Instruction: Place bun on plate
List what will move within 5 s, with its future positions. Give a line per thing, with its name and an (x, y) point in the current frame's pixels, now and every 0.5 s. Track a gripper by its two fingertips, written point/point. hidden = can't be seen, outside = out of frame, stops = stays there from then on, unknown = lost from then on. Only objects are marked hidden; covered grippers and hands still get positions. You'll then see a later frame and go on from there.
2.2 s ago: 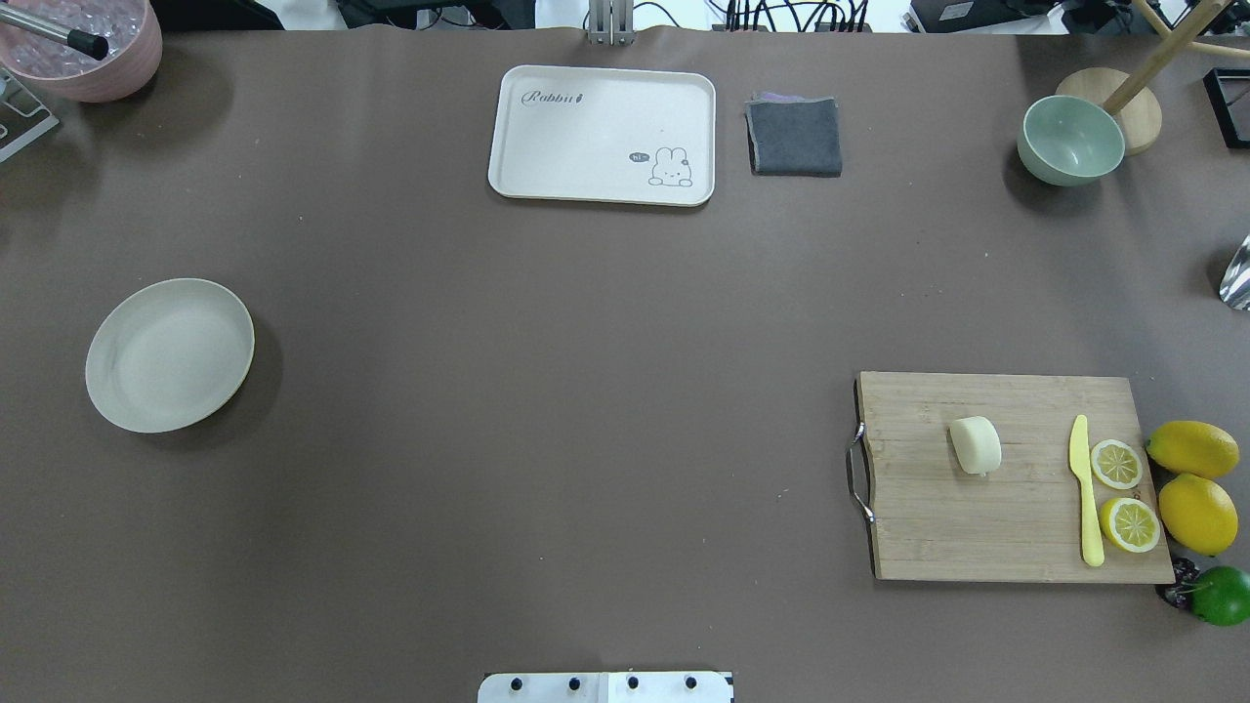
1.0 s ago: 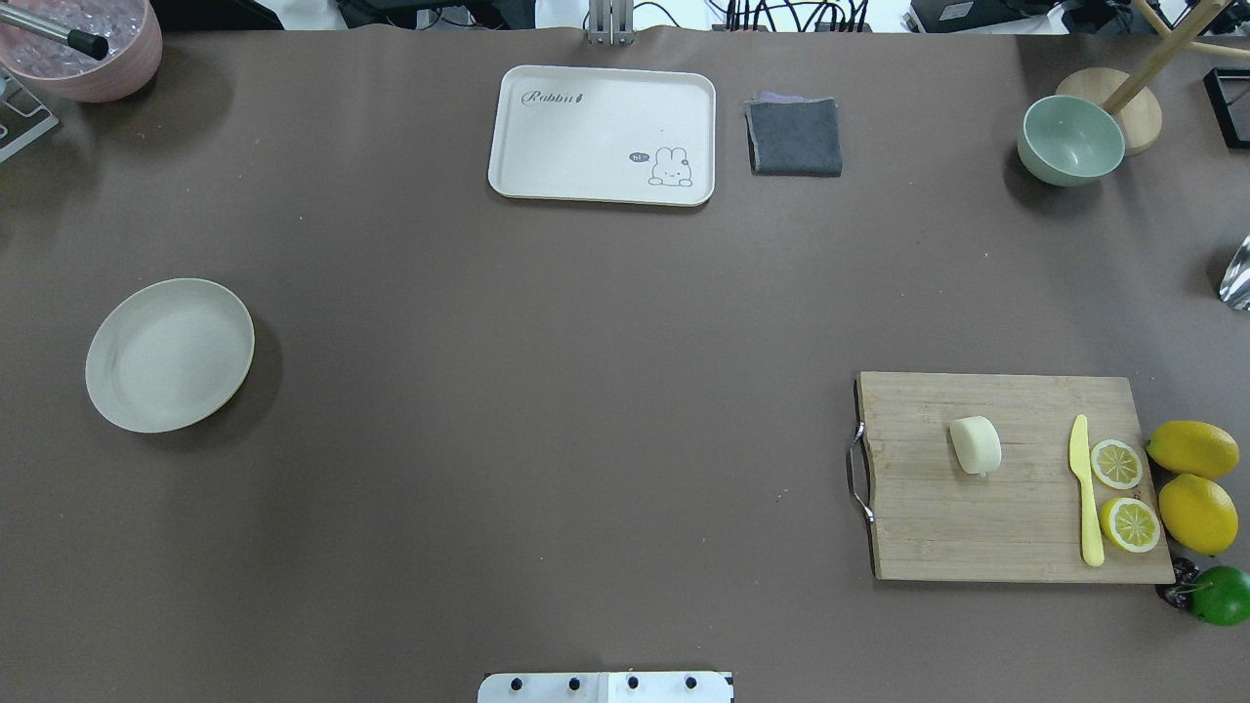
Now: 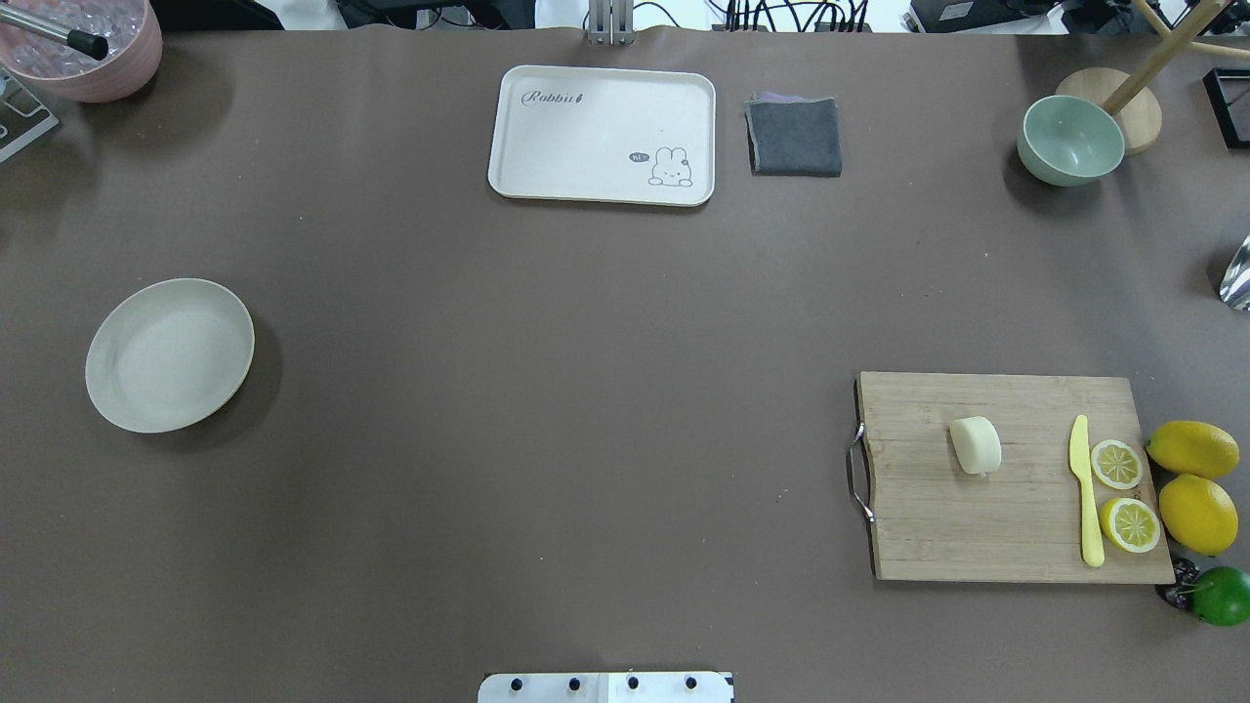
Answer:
round white plate: (170, 355) (170, 355) (170, 355) (170, 355) (170, 355) (170, 355) (179, 348) (192, 338) (221, 302) (309, 261) (424, 221)
robot's left gripper: outside outside/(9, 158) (23, 211)/(76, 233) (68, 247)/(114, 270) (93, 274)/(133, 297) (101, 287)/(136, 308) (118, 300)/(142, 315) (133, 300)/(135, 301) (153, 268)/(155, 270) (246, 195)/(248, 196) (386, 214)/(388, 214)
robot's right gripper: outside outside outside outside outside outside outside outside outside outside (1236, 147)/outside

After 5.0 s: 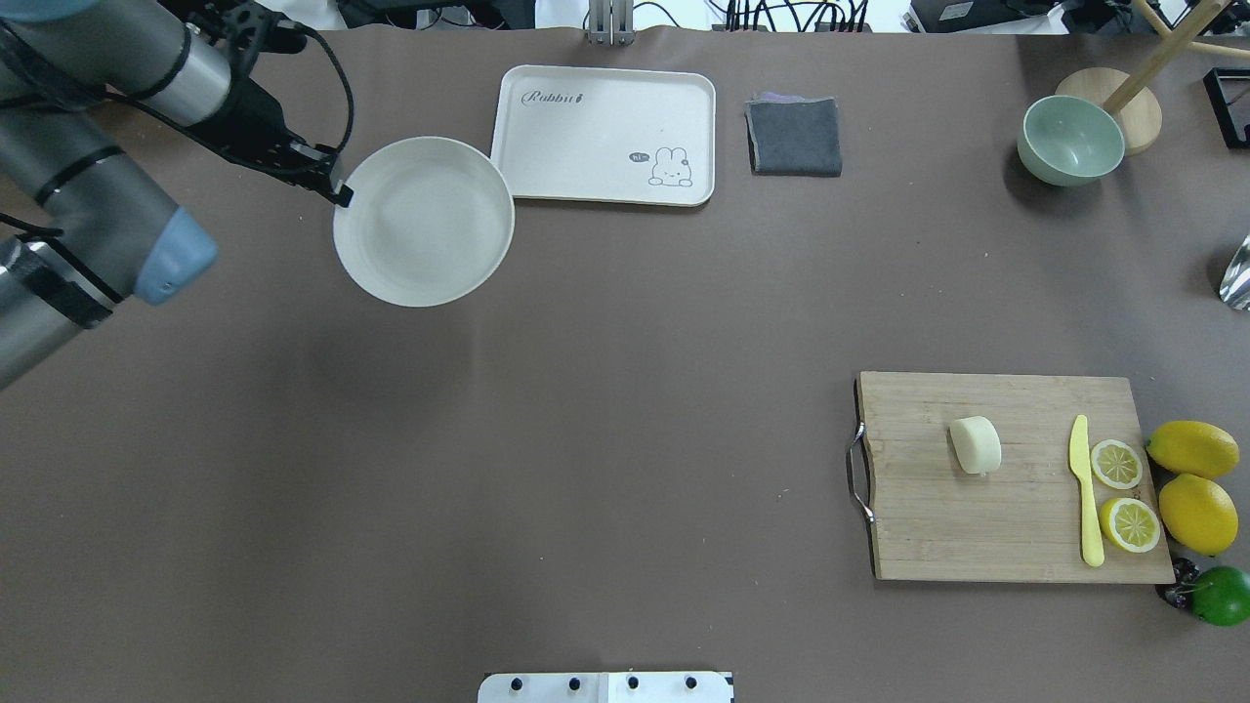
round white plate: (424, 221) (571, 298) (620, 353) (631, 366) stops
robot's left gripper: (386, 214)/(388, 214) (494, 282)/(496, 282) (544, 342)/(548, 343) (534, 331)/(572, 341) (427, 234)/(488, 243) (297, 163)/(356, 170) (186, 122)/(245, 135) (158, 106)/(217, 120) (136, 86)/(197, 100) (122, 75)/(183, 88) (120, 76)/(182, 88)
robot's right gripper: (1236, 147)/outside (1212, 150)/outside (1200, 146)/outside (1186, 146)/outside (1120, 160)/(1189, 150) (1057, 202)/(1121, 190) (981, 259)/(1045, 254) (953, 332)/(1019, 325) (939, 396)/(1006, 386) (939, 421)/(1007, 410) (937, 443)/(1004, 429)

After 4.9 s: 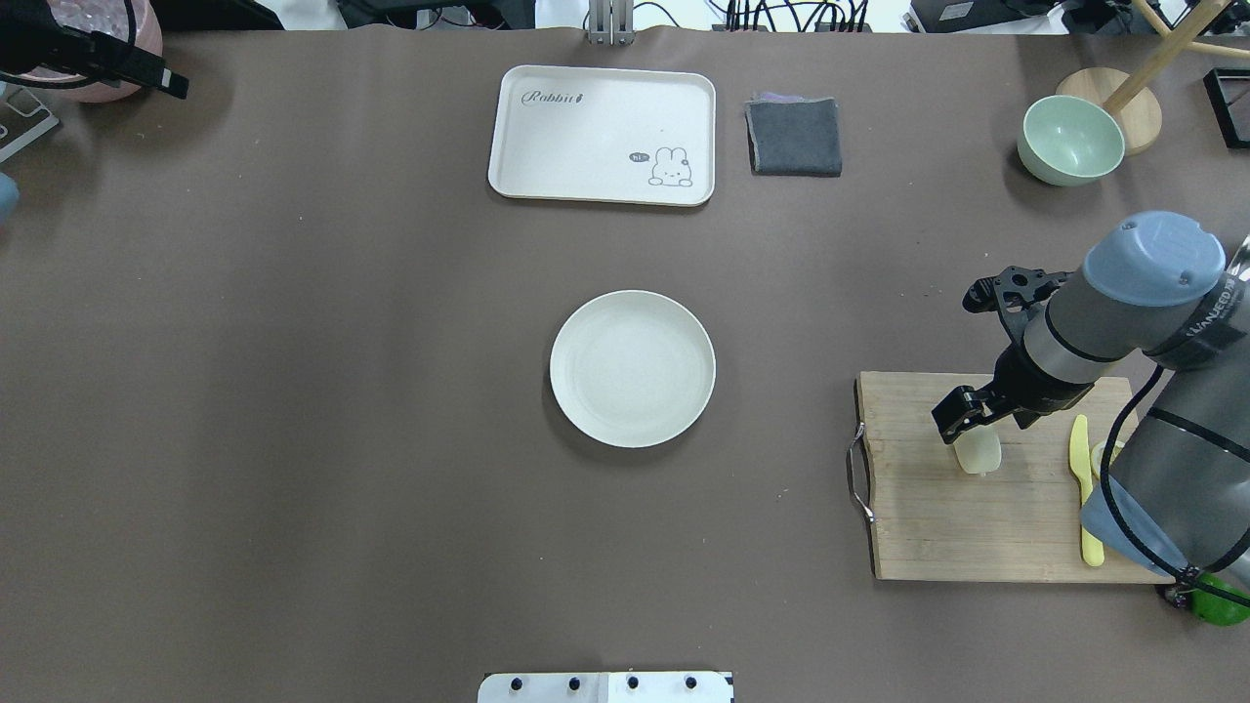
white bun: (975, 445) (976, 445) (974, 433) (969, 413) (913, 322) (830, 246) (742, 270) (681, 305) (651, 341) (634, 348) (624, 340)
robot's left gripper: (120, 75)/(182, 88) (121, 78)/(182, 91) (123, 75)/(187, 89) (128, 77)/(192, 91) (140, 89)/(201, 102) (156, 96)/(215, 109) (168, 98)/(227, 112) stops
robot's right gripper: (938, 439)/(1006, 426) (936, 445)/(1001, 430) (951, 440)/(971, 435) (949, 409)/(958, 407) (895, 309)/(901, 308) (816, 242)/(823, 241) (722, 257)/(729, 255) (661, 301)/(667, 299) (624, 346)/(634, 341) (596, 365)/(653, 335) (590, 354)/(653, 322)

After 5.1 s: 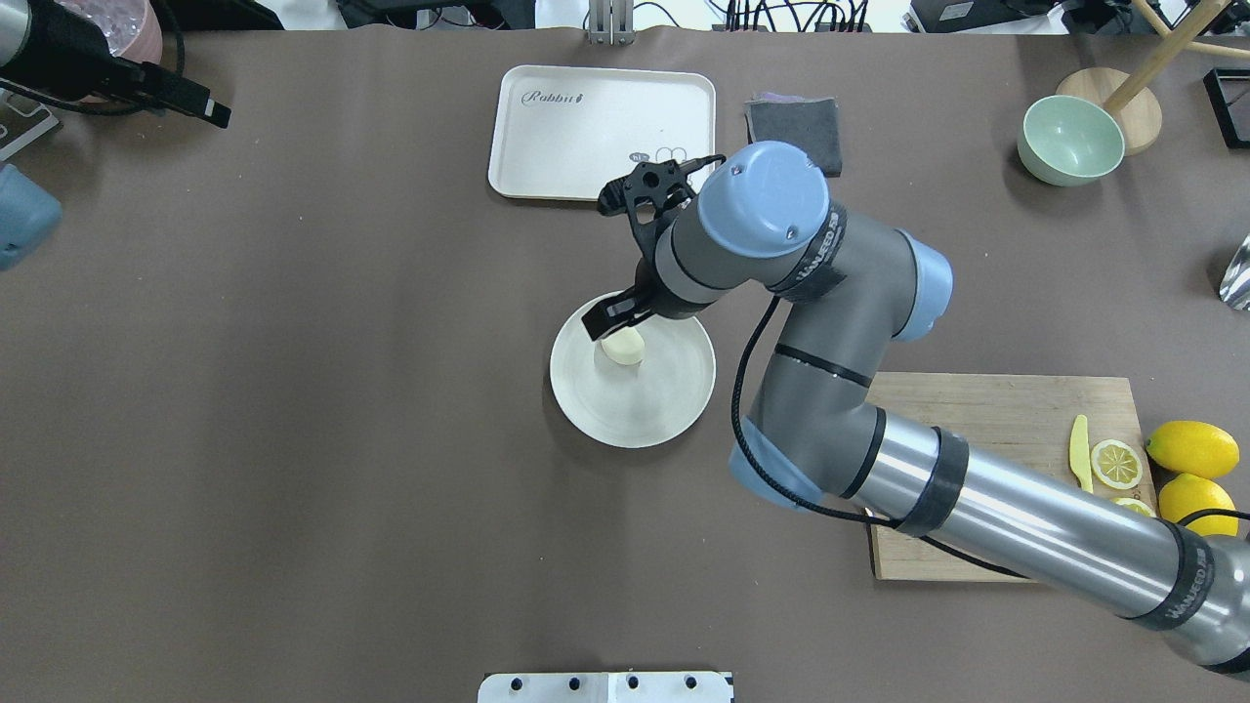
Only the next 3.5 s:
robot's left gripper: (165, 104)/(224, 117) (93, 75)/(156, 82) outside outside outside outside outside outside
robot's right gripper: (600, 333)/(665, 304) (735, 200)/(802, 184) (915, 121)/(980, 101) (1081, 75)/(1152, 53) (1203, 93)/outside outside outside outside

